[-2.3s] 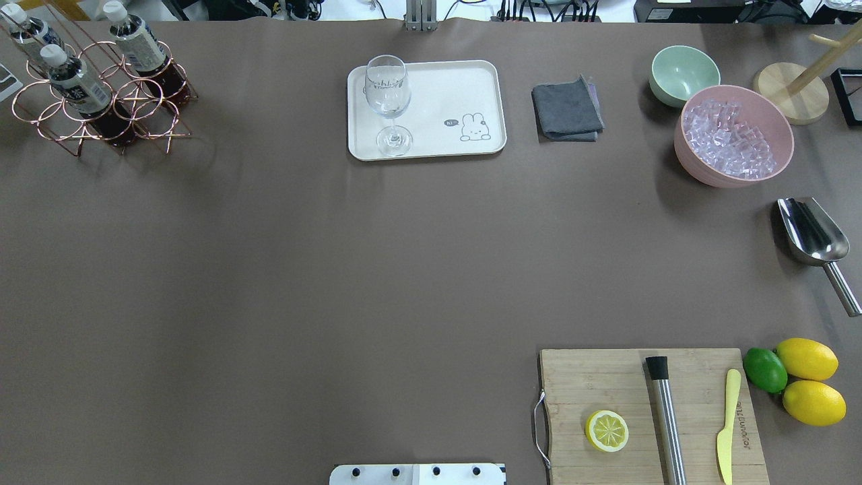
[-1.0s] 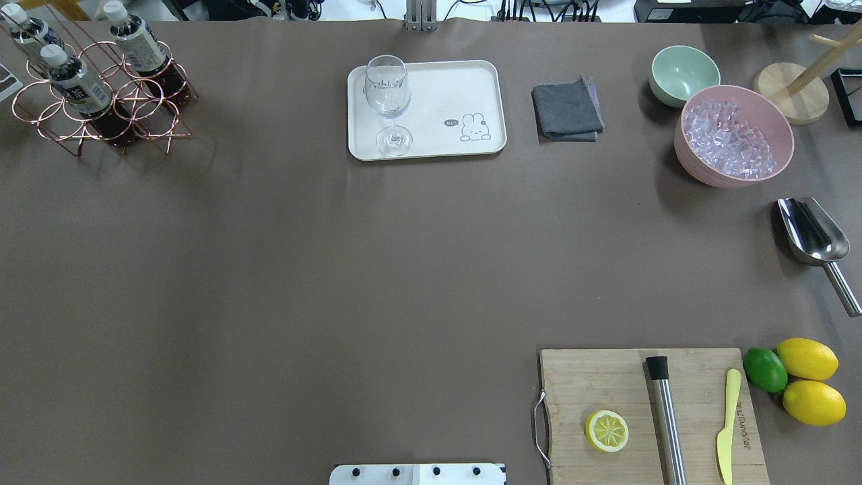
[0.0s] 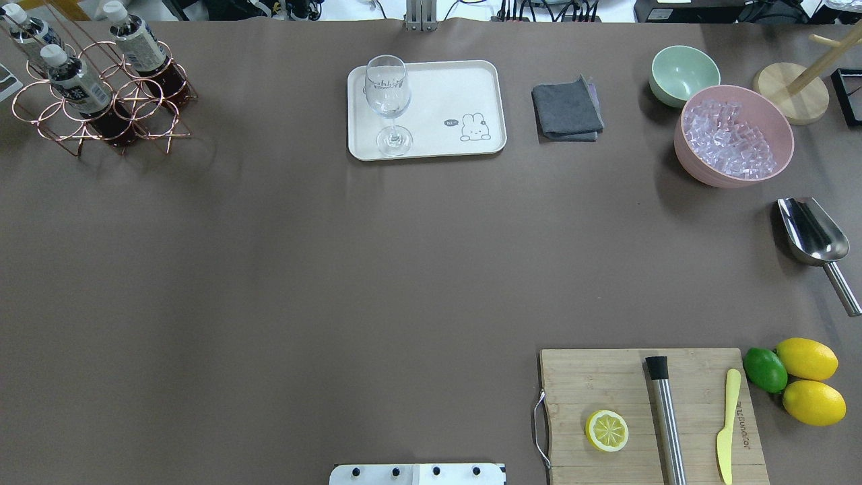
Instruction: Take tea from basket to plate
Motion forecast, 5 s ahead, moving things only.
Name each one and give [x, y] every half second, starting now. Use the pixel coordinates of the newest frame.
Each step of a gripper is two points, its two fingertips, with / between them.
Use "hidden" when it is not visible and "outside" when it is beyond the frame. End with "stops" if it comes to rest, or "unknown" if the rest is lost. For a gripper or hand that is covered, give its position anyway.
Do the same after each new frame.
copper wire basket: [98, 90] [98, 90] [97, 90] [79, 89] [78, 85] [88, 107] [104, 143] [154, 183] [180, 183] [218, 215] [240, 221]
tea bottle with white cap: [147, 57] [147, 57] [145, 57] [132, 62] [128, 52] [146, 76] [175, 118] [226, 161] [252, 162] [285, 192] [307, 205]
tea bottle with white cap: [89, 98] [89, 98] [86, 98] [62, 94] [56, 91] [66, 114] [85, 151] [134, 191] [163, 192] [198, 220] [220, 229]
tea bottle with white cap: [47, 55] [47, 55] [46, 54] [36, 47] [29, 39] [43, 54] [68, 81] [124, 117] [147, 115] [192, 147] [216, 154]
robot's left gripper: outside outside outside outside outside outside outside [48, 56]/[58, 37] [91, 84]/[101, 66] [131, 92]/[140, 73] [163, 103]/[170, 85]

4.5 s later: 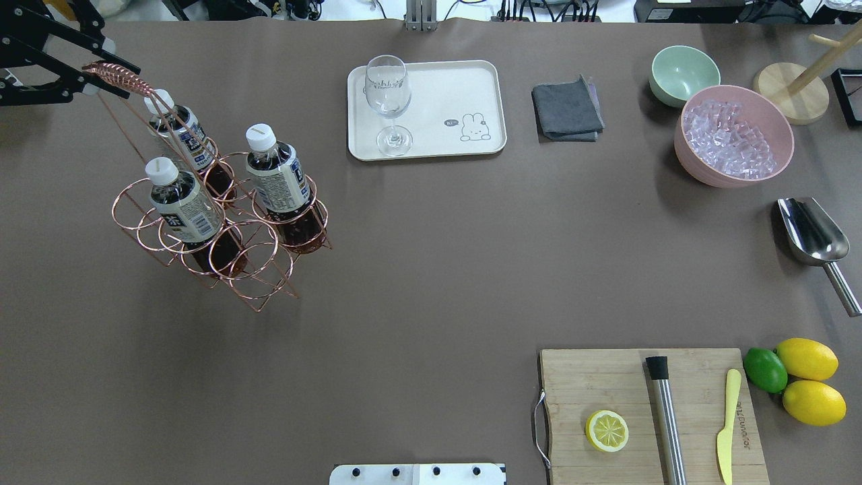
copper wire basket: [217, 214] [239, 221] [260, 228] [310, 252] [339, 233] [349, 250] [371, 238] [400, 266] [429, 277] [434, 286] [439, 294]
tea bottle with white cap: [284, 191] [306, 204] [328, 217] [375, 241] [403, 212] [415, 222] [425, 199] [450, 222] [472, 226] [475, 235] [479, 243]
tea bottle with white cap: [197, 220] [219, 229] [241, 238] [293, 264] [328, 253] [344, 272] [370, 262] [397, 289] [425, 297] [430, 306] [436, 314]
tea bottle with white cap: [191, 147] [215, 154] [238, 160] [284, 186] [301, 188] [299, 212] [312, 213] [335, 243] [360, 256] [365, 265] [369, 274]
robot's left gripper: [129, 91]/[138, 72] [162, 103]/[170, 85] [199, 133]/[208, 116] [260, 168]/[269, 151] [300, 163]/[305, 144] [318, 170]/[322, 152] [339, 180]/[340, 162] [373, 202]/[372, 184] [405, 222]/[403, 204] [414, 221]/[410, 203] [419, 238]/[416, 220]

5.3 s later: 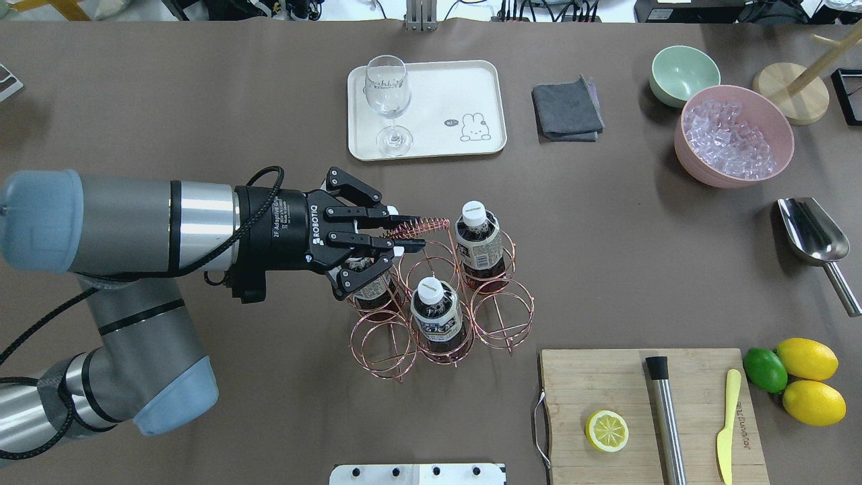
robot's left gripper: [422, 243]/[419, 226] [424, 250]/[422, 233] [425, 253]/[422, 236] [428, 259]/[426, 242] stops
robot's right gripper: outside [849, 172]/outside [758, 153]/[816, 162] [650, 147]/[711, 162] [574, 150]/[639, 166] [496, 186]/[562, 201] [470, 201]/[534, 216] [461, 216]/[519, 228] [462, 230]/[506, 238] [468, 233]/[498, 238] [470, 233]/[493, 237]

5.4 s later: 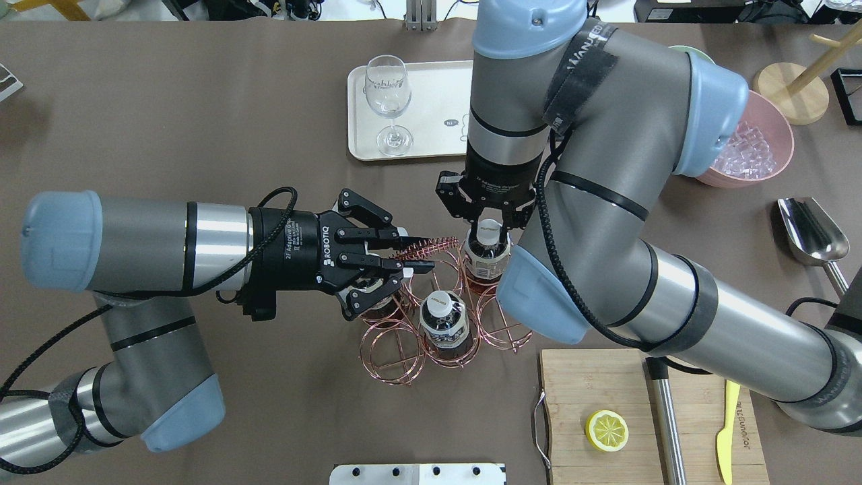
copper wire basket: [447, 307] [441, 311] [446, 307] [450, 303] [451, 302] [451, 302] [451, 301] [444, 277] [431, 251] [384, 219] [356, 253]
tea bottle with white cap: [488, 256] [499, 267] [501, 251] [500, 228] [492, 203] [479, 158] [472, 117] [479, 99] [485, 83] [484, 78] [474, 76]
tea bottle with white cap: [446, 327] [440, 334] [445, 330] [450, 326] [451, 325] [451, 325] [451, 324] [442, 302] [428, 278] [378, 247] [338, 269]
tea bottle with white cap: [379, 287] [374, 287] [378, 286] [381, 284] [382, 283] [382, 283] [382, 282] [372, 260] [359, 235] [326, 188] [322, 190]
robot's left gripper: [431, 265]/[428, 247] [431, 265]/[429, 248] [432, 266]/[429, 248] [432, 265]/[430, 247] [432, 266]/[429, 248] [432, 266]/[429, 249] [431, 266]/[429, 248] [426, 249]/[423, 231] [393, 199]/[391, 180] [343, 168]/[346, 146] [311, 164]/[318, 144]
robot's right gripper: [473, 235]/[497, 239] [492, 246]/[518, 250] [494, 235]/[521, 240] [495, 205]/[522, 211] [492, 171]/[520, 178] [468, 125]/[496, 131] [465, 80]/[488, 84] [477, 61]/[498, 62] [478, 50]/[498, 50] [477, 48]/[497, 47] [464, 46]/[483, 44]

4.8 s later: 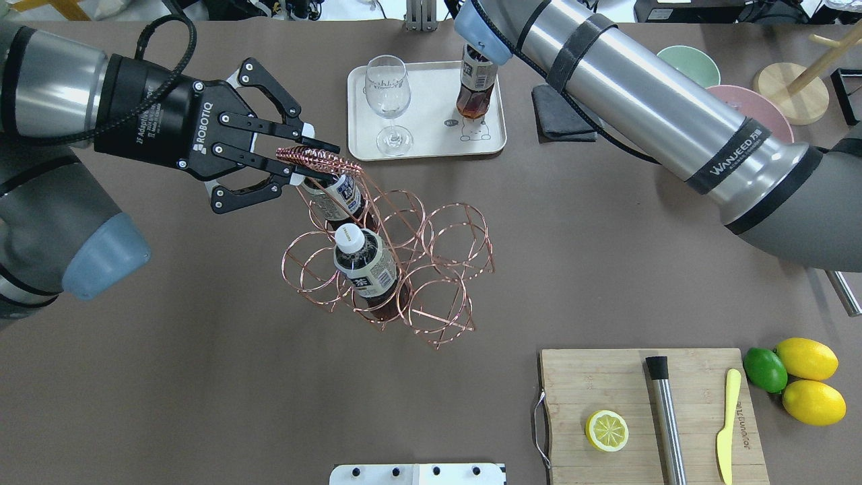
copper wire basket: [384, 249] [331, 246] [289, 202] [207, 157] [163, 120] [111, 107] [87, 100] [81, 95] [79, 93] [80, 98] [83, 102]
tea bottle with white cap: [370, 273] [312, 258] [272, 213] [192, 167] [142, 129] [94, 117] [71, 112] [66, 107] [63, 105] [65, 110] [69, 114]
tea bottle with white cap: [338, 197] [305, 179] [256, 139] [170, 96] [119, 65] [65, 60] [35, 57] [29, 57] [26, 59] [28, 65] [30, 71]
robot's left gripper: [334, 174]/[339, 154] [281, 144]/[288, 124] [207, 102]/[214, 82] [118, 43]/[124, 24] [39, 2]/outside outside outside outside outside outside outside
robot's right gripper: [470, 45]/[489, 44] [461, 48]/[481, 47] [460, 52]/[479, 50] [451, 53]/[490, 50] [447, 53]/[501, 48] [542, 102]/[597, 96] [701, 150]/[757, 144] [858, 165]/outside outside outside outside

